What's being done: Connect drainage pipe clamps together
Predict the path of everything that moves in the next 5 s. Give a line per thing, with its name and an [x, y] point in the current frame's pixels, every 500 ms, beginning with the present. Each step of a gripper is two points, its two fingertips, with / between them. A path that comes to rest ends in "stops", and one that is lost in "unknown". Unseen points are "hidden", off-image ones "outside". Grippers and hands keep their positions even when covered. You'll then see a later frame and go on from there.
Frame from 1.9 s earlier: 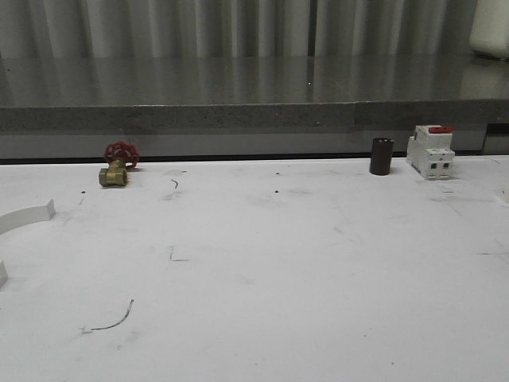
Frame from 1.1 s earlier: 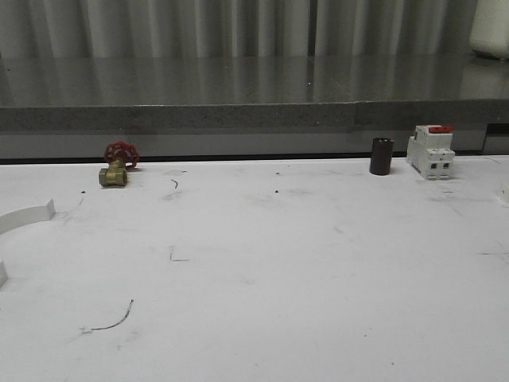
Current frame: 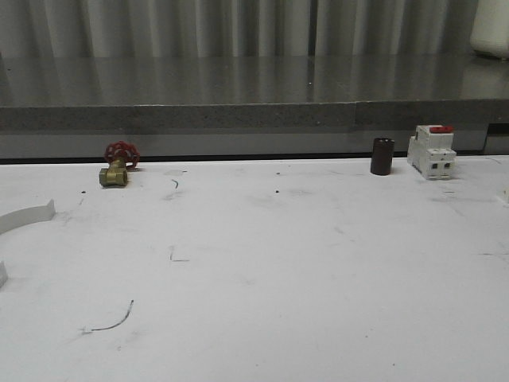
white half-ring pipe clamp: [5, 237] [5, 237] [5, 237] [5, 237] [5, 237] [5, 237] [5, 237] [8, 237] [55, 222] [155, 191] [197, 210]
robot's left gripper: outside outside outside outside outside outside/[5, 232] outside/[12, 256] outside outside [109, 186]/[124, 187] [174, 221]/[190, 221]

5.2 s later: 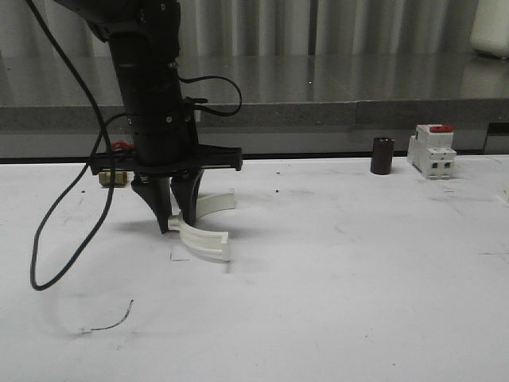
robot's left gripper: [173, 234]/[189, 234] [167, 234]/[194, 234] [163, 146]/[192, 147] [125, 78]/[126, 78] outside outside stops

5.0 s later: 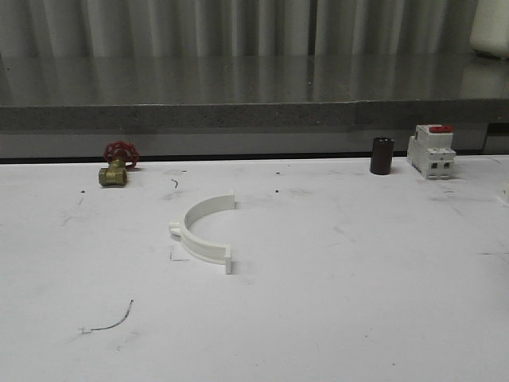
white half-ring pipe clamp: [507, 223] [507, 223] [507, 223] [507, 223] [507, 222] [507, 191] [434, 152] [313, 167] [266, 207] [263, 220] [263, 225]
robot's right gripper: outside outside outside outside outside outside [488, 133]/outside [326, 180]/[347, 182] [284, 219]/[303, 221] [279, 234]/[298, 237] [278, 232]/[297, 234]

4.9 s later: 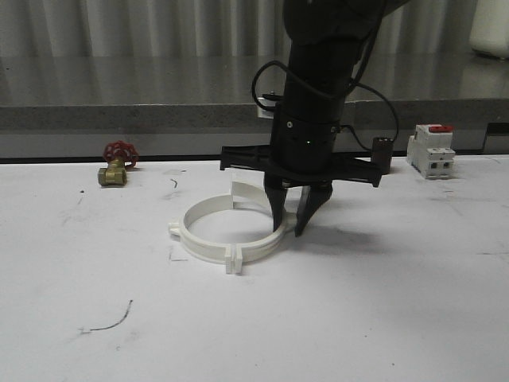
robot's right gripper: [278, 232]/[297, 234] [278, 231]/[297, 234] [278, 231]/[297, 234] [278, 231]/[297, 234] [274, 231]/[301, 235] [277, 191]/[315, 195] [309, 121]/[309, 121] [451, 98]/[451, 98] outside outside outside

